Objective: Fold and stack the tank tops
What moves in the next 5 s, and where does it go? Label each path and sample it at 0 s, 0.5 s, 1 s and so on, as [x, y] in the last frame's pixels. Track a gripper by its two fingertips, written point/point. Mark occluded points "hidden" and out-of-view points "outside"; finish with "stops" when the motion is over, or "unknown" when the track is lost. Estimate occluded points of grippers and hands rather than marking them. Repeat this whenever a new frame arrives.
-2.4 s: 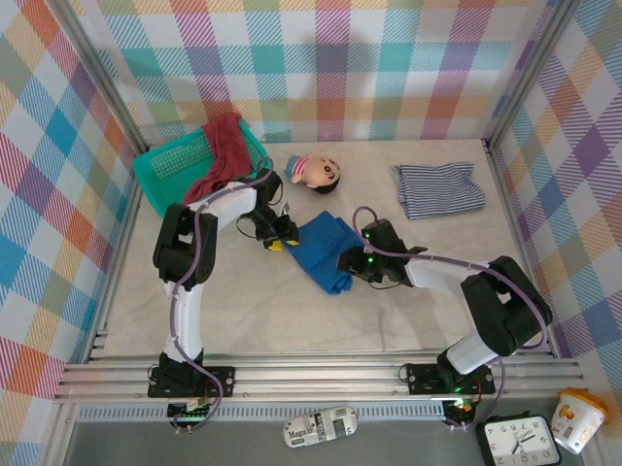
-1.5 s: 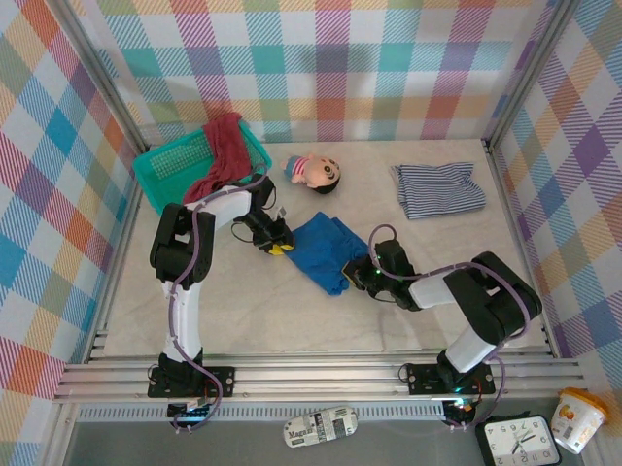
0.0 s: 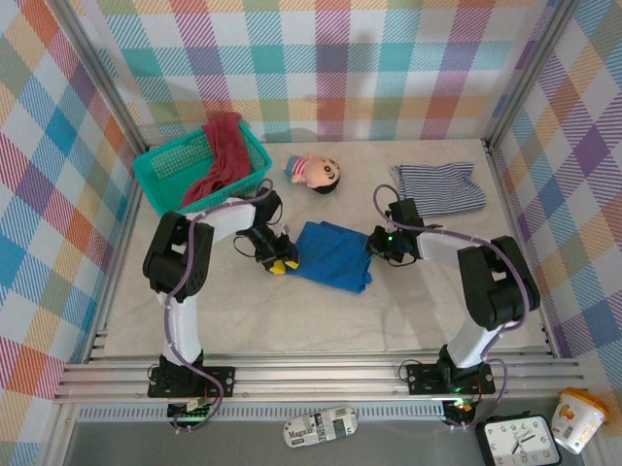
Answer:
blue tank top: [331, 255] [330, 254] [333, 249] [351, 233] [368, 216] [403, 193] [429, 184] [435, 187] stops
robot's left gripper: [286, 271]/[296, 268] [278, 262]/[296, 257] [287, 247]/[305, 245] [301, 251]/[304, 251] [324, 231]/[324, 230] [381, 185]/[381, 184] [397, 186]/[397, 186] [394, 188]/[406, 187] [359, 176]/[378, 177] [244, 178]/[269, 178] [193, 176]/[217, 172]
robot's right gripper: [368, 247]/[371, 248] [364, 233]/[377, 235] [353, 260]/[373, 262] [351, 255]/[358, 255] [377, 229]/[379, 230] [432, 181]/[435, 181] [454, 184]/[457, 184] [458, 185]/[466, 186] [464, 178]/[484, 180] [405, 182]/[433, 184] [332, 212]/[358, 207]

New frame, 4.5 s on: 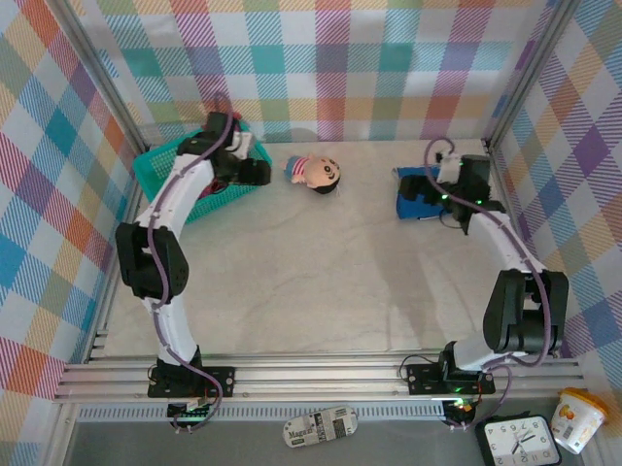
red tank top: [221, 160] [221, 160] [220, 160] [216, 158] [222, 165] [258, 205] [306, 260] [305, 259] [306, 259] [311, 260] [315, 261]
robot's left gripper: [242, 178]/[267, 178] [193, 176]/[217, 173] [204, 180]/[223, 177] [214, 181]/[215, 181] [193, 116]/[194, 116] [280, 173]/[281, 173] [280, 237]/[295, 231] [255, 285]/[277, 280] [284, 289]/[304, 288] [252, 251]/[253, 251] [257, 205]/[258, 205]
robot's right gripper: [403, 182]/[431, 184] [332, 212]/[357, 207] [323, 214]/[348, 209] [323, 212]/[350, 206] [319, 206]/[344, 200] [324, 206]/[347, 192] [341, 254]/[360, 245] [339, 277]/[357, 271] [341, 270]/[345, 269] [322, 266]/[323, 266] [312, 245]/[312, 244]

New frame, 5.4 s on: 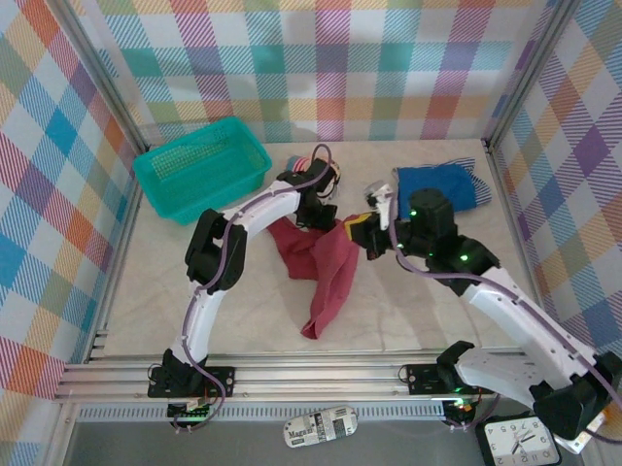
red tank top: [319, 262] [325, 263] [323, 264] [319, 264] [319, 264] [319, 264] [318, 264] [316, 253] [309, 214] [299, 192] [320, 169]
robot's left gripper: [323, 226]/[323, 226] [296, 200]/[303, 200] [217, 230]/[234, 225] [243, 294]/[263, 289] [254, 323]/[274, 317] [258, 324]/[269, 320] [257, 320]/[259, 319] [238, 296]/[238, 296] [199, 217]/[199, 217] [144, 121]/[145, 121] [236, 109]/[236, 109]
robot's right gripper: [345, 226]/[345, 225] [294, 253]/[294, 253] [270, 284]/[278, 275] [348, 316]/[361, 307] [347, 319]/[360, 310] [351, 317]/[356, 314] [360, 309]/[360, 309] [379, 264]/[379, 264] [394, 183]/[394, 183] [404, 105]/[404, 104] [417, 102]/[417, 102]

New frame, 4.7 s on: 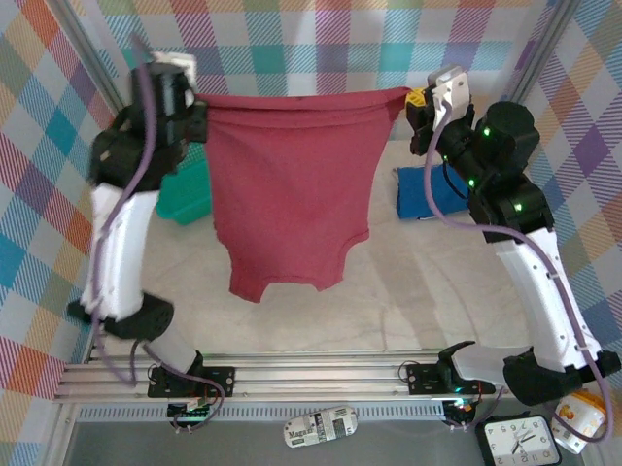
red tank top: [294, 186] [336, 157] [314, 250] [291, 257] [286, 262] [285, 265] [285, 263] [284, 259] [284, 256] [284, 257] [289, 260]
robot's left gripper: [179, 103]/[180, 103] [238, 116]/[238, 116] [218, 222]/[219, 222] [193, 228]/[196, 230] [165, 228]/[181, 233] [223, 289]/[239, 286] [226, 281]/[243, 279] [220, 300]/[239, 296] [223, 337]/[243, 330] [225, 330]/[230, 328] [220, 318]/[220, 318]
robot's right gripper: [412, 93]/[412, 93] [408, 148]/[409, 147] [317, 308]/[318, 308] [261, 324]/[262, 324] [243, 343]/[242, 330] [335, 263]/[351, 254] [365, 258]/[382, 256] [335, 282]/[346, 266] [337, 297]/[342, 277] [337, 295]/[339, 283] [343, 296]/[344, 295]

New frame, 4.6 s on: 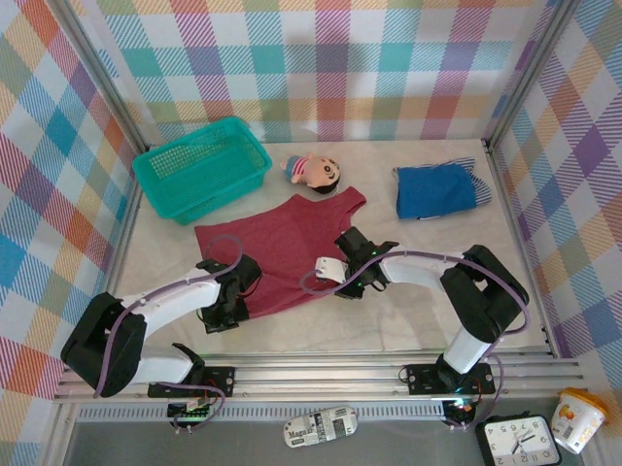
red tank top: [284, 257] [290, 261] stops
robot's left gripper: [226, 327]/[227, 327] [217, 322]/[217, 321] [213, 302]/[214, 302] [216, 291]/[216, 291] [217, 302]/[217, 302] [214, 312]/[214, 312] [218, 300]/[218, 300] [210, 292]/[213, 292] [209, 289]/[212, 288] stops
robot's right gripper: [338, 291]/[339, 285] [345, 301]/[345, 300] [339, 282]/[340, 280] [333, 282]/[334, 280] [334, 295]/[334, 293] [335, 294]/[336, 292] [335, 288]/[339, 281] [364, 300]/[371, 285] [386, 323]/[391, 304] [387, 309]/[388, 306] [382, 289]/[383, 289]

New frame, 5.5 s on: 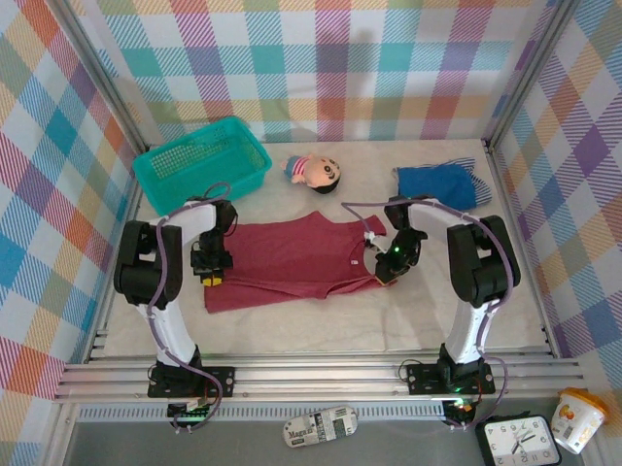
red tank top: [293, 261] [293, 261] [293, 260] [293, 260] [293, 260] [289, 260] [290, 262] [303, 277] stops
robot's left gripper: [209, 284]/[212, 284] [211, 284]/[214, 284] [205, 283]/[207, 282] [210, 289]/[220, 286] [216, 288]/[226, 285] [208, 285]/[218, 283] [219, 295]/[230, 291] [223, 303]/[236, 299] [224, 236]/[238, 238] [222, 226]/[234, 231] [225, 234]/[233, 239]
robot's right gripper: [383, 284]/[385, 283] [381, 268]/[387, 266] [381, 258]/[390, 253] [316, 292]/[321, 279] [314, 266]/[317, 261] [316, 269]/[322, 260] [320, 293]/[328, 284] [334, 300]/[346, 292] [335, 237]/[347, 224] [330, 237]/[341, 225] [328, 236]/[338, 224]

